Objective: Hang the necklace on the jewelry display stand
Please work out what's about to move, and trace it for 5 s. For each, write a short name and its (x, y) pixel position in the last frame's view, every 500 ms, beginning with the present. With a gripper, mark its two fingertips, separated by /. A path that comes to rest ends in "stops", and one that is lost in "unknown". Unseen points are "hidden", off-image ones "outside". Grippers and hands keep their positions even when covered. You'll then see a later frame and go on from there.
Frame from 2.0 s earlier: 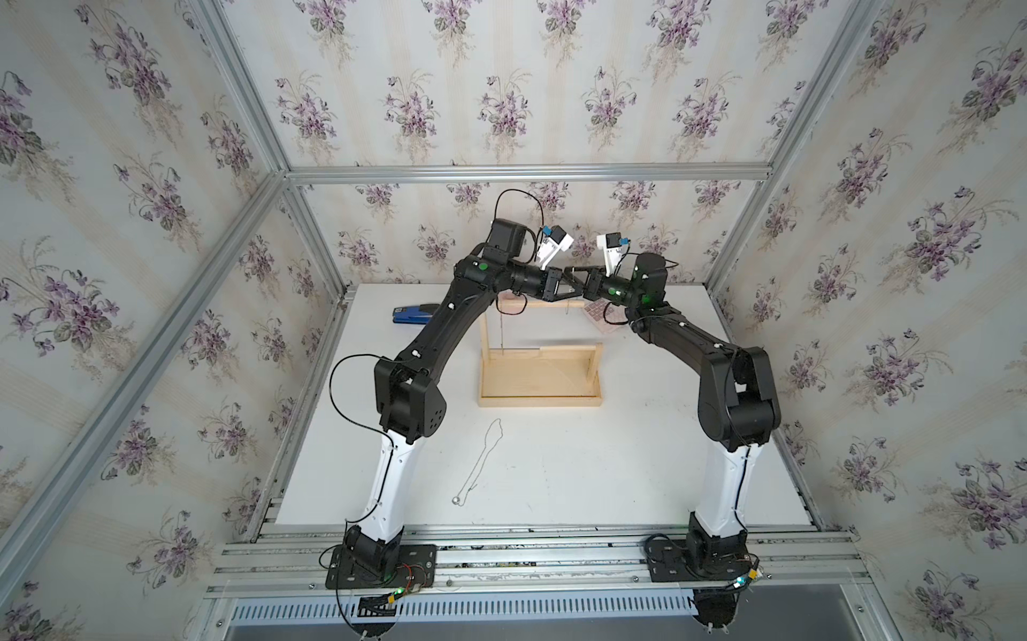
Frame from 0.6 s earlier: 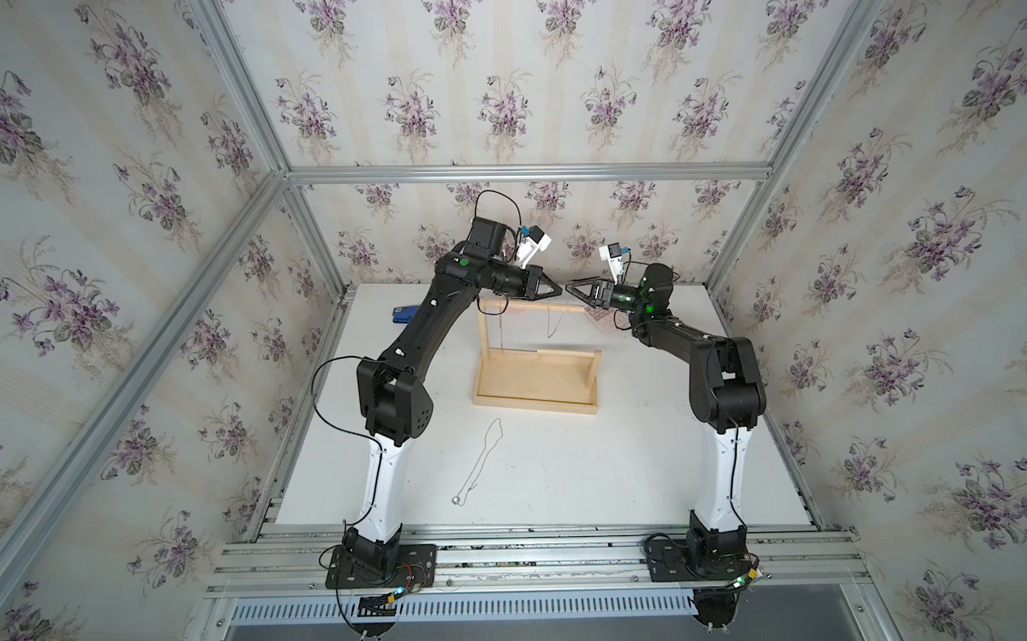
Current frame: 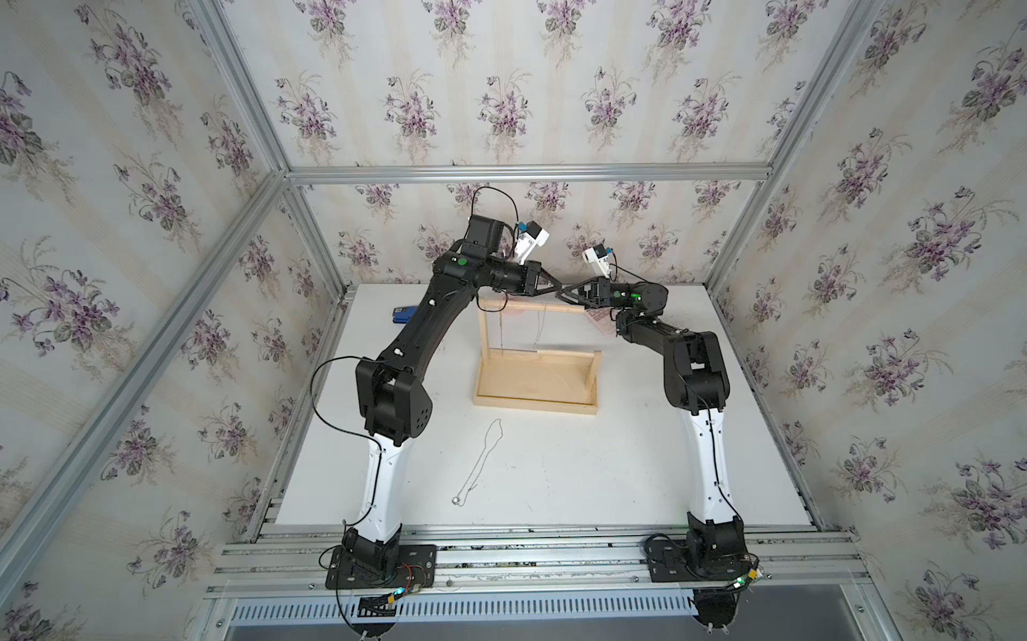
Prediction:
thin chain necklace: (542, 319) (542, 320) (538, 319) (538, 319) (539, 321) (530, 324) (525, 326) (521, 327) (517, 327) (514, 327) (522, 331)
robot's left gripper: (562, 285)/(562, 285) (560, 283)/(560, 283) (557, 282)/(557, 282) (555, 279)/(555, 279) (553, 279)/(553, 279) (543, 293)/(544, 293) (538, 298)/(539, 298) (531, 304)/(537, 304) (524, 304)/(543, 304) (523, 301)/(546, 304) (522, 308)/(549, 316)
robot's right gripper: (566, 290)/(557, 294) (567, 293)/(558, 295) (568, 292)/(559, 294) (575, 288)/(565, 289) (583, 284)/(574, 286) (589, 282)/(580, 284) (593, 277)/(583, 277) stops

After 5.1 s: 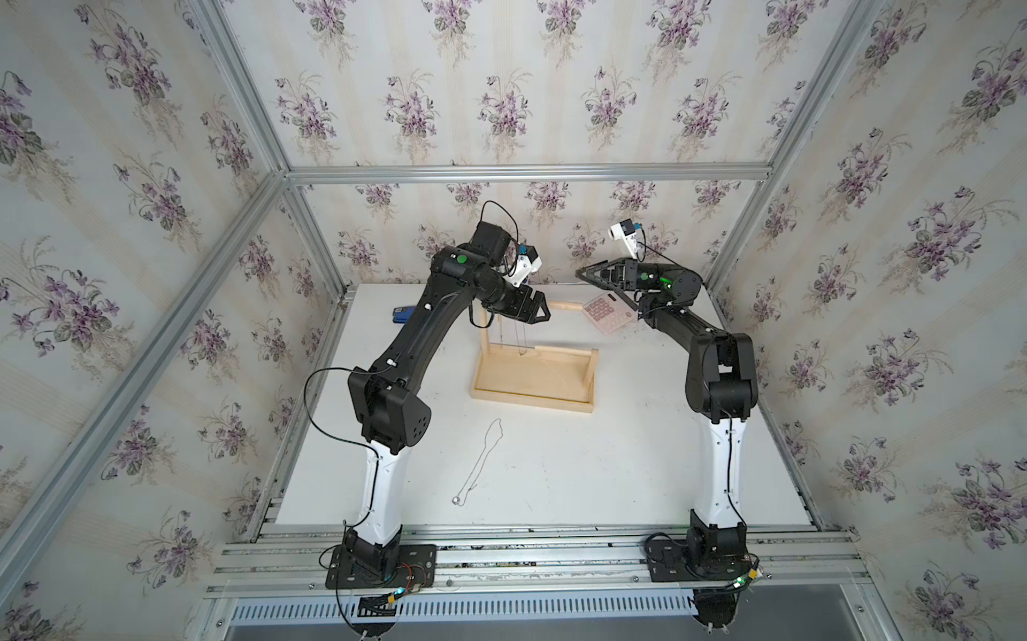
robot's left gripper: (522, 310)/(549, 317) (523, 309)/(556, 322) (520, 308)/(554, 324) (520, 305)/(554, 322) (519, 300)/(554, 317) (511, 281)/(548, 297) (491, 285)/(527, 295) (495, 290)/(530, 297) (493, 300)/(529, 307) (476, 361)/(512, 370) (480, 410)/(500, 417)
robot's right gripper: (587, 273)/(576, 274) (586, 275)/(576, 276) (586, 275)/(575, 277) (586, 275)/(575, 277) (586, 276)/(575, 278) (590, 270)/(580, 271) (592, 256)/(583, 251) (618, 201)/(611, 196) (589, 221)/(616, 220) (560, 303)/(585, 299) (560, 372)/(574, 368)

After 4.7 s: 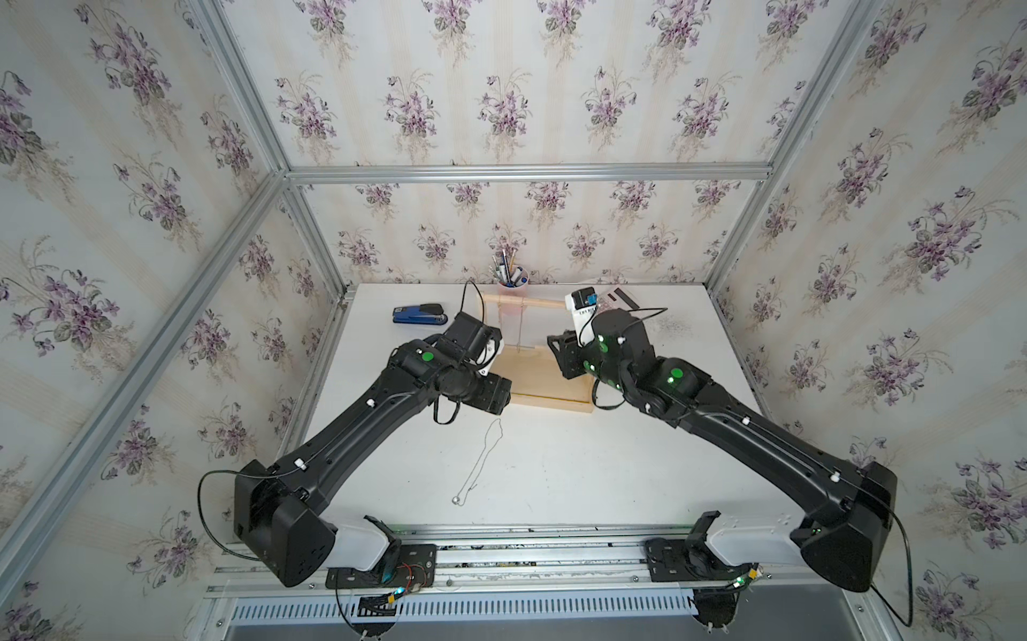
robot's left gripper: (475, 390)/(508, 401) (487, 417)/(502, 423) (484, 428)/(498, 433) (483, 428)/(493, 431) (487, 430)/(489, 430) (483, 430)/(483, 431) (483, 411)/(487, 413) (443, 406)/(475, 408) (413, 392)/(448, 387) stops
robot's right gripper: (550, 340)/(565, 335) (562, 381)/(576, 378) (555, 382)/(569, 379) (555, 383)/(569, 380) (555, 382)/(569, 379) (555, 382)/(570, 380) (543, 392)/(559, 387) (512, 422)/(534, 412) (493, 441)/(510, 430) stops

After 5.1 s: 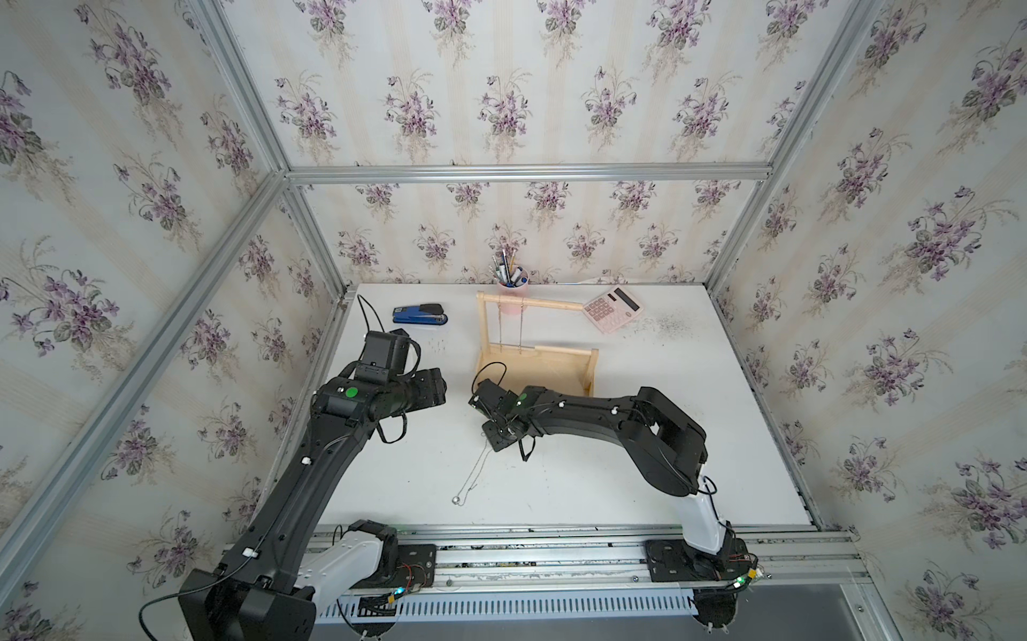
silver necklace with ring pendant: (478, 462) (478, 462) (478, 462) (478, 462) (478, 462) (476, 465) (474, 465) (474, 466) (486, 444) (504, 406) (509, 393)
robot's left gripper: (411, 394)/(445, 387) (412, 394)/(445, 386) (411, 394)/(444, 386) (416, 396)/(448, 389) (422, 423)/(455, 414) (422, 419)/(454, 410) (423, 421)/(455, 412) (427, 421)/(458, 412) (442, 416)/(470, 408) (466, 372)/(487, 375) (496, 362)/(506, 371)
robot's right gripper: (495, 436)/(508, 428) (492, 432)/(498, 428) (489, 431)/(491, 430) (498, 421)/(499, 420) (499, 444)/(514, 434) (492, 441)/(503, 434) (493, 436)/(494, 435) (497, 422)/(498, 422) (492, 405)/(493, 405) (495, 379)/(496, 379) (500, 357)/(501, 356)

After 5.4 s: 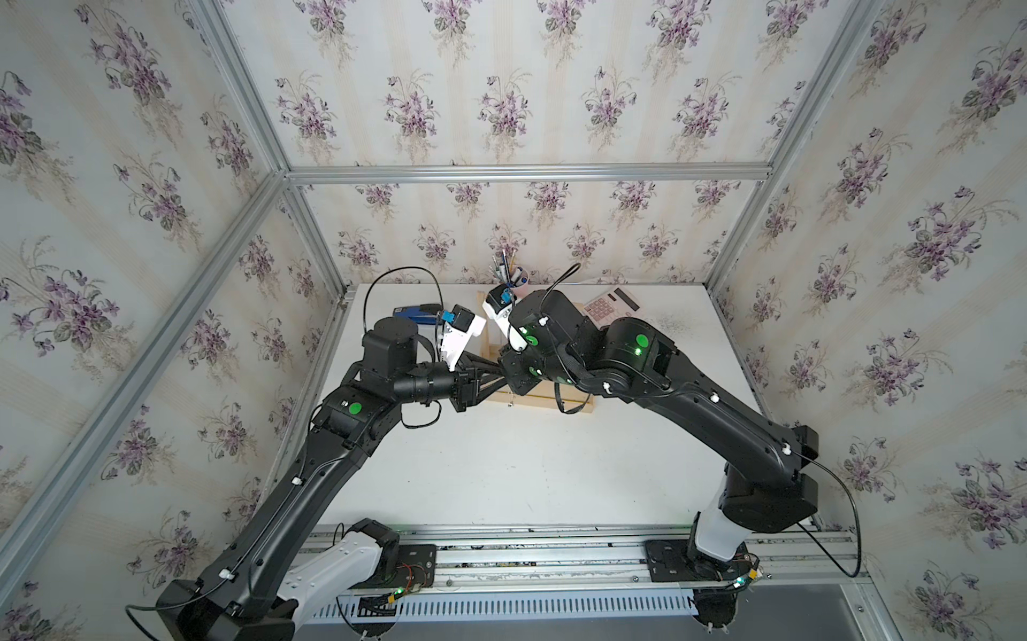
silver necklace with ring pendant: (509, 389) (511, 389) (518, 389) (522, 391) (522, 393) (523, 394) (513, 400) (509, 403) (526, 395) (528, 397) (512, 404)

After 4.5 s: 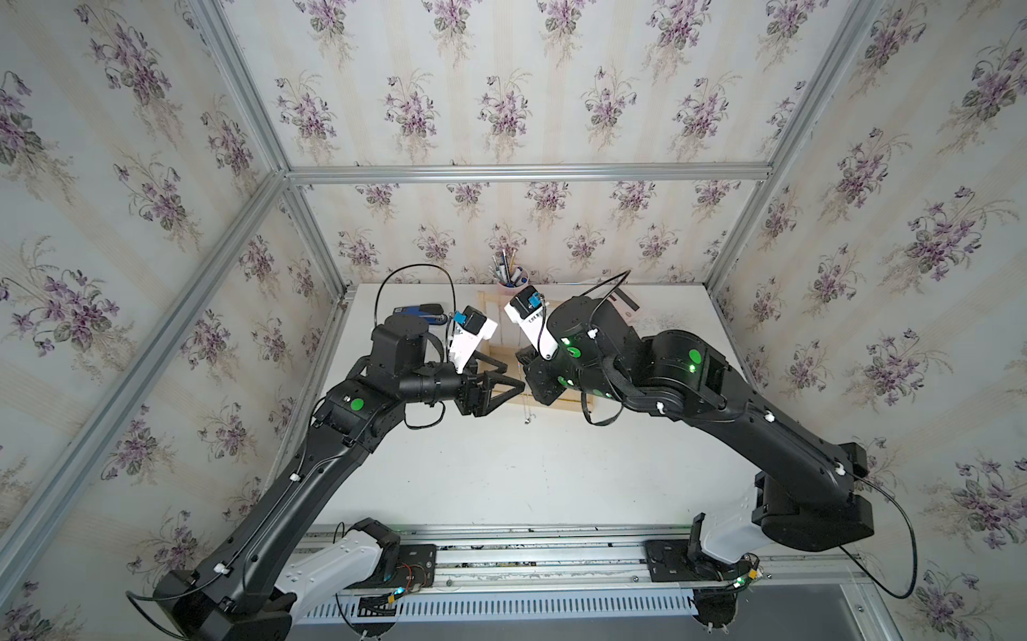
silver necklace with ring pendant: (528, 397) (512, 404) (531, 391) (515, 401) (522, 390) (537, 383) (527, 388) (555, 383) stops
robot's left gripper: (508, 368)/(523, 386) (517, 376)/(527, 389) (533, 381)/(533, 381) (527, 375)/(527, 376) (525, 365)/(525, 366) (527, 358)/(538, 369) (533, 343)/(547, 364) (544, 342)/(551, 353) (550, 341)/(559, 355) (555, 344)/(556, 345) (548, 352)/(548, 353)
robot's right gripper: (519, 356)/(520, 356) (517, 355)/(518, 354) (515, 356)/(516, 355) (524, 358)/(524, 357) (539, 349)/(540, 348) (547, 338)/(548, 337) (549, 337)/(550, 336) (543, 342)/(544, 341) (542, 343)/(543, 342) (547, 344)/(548, 344) (559, 341)/(560, 340)

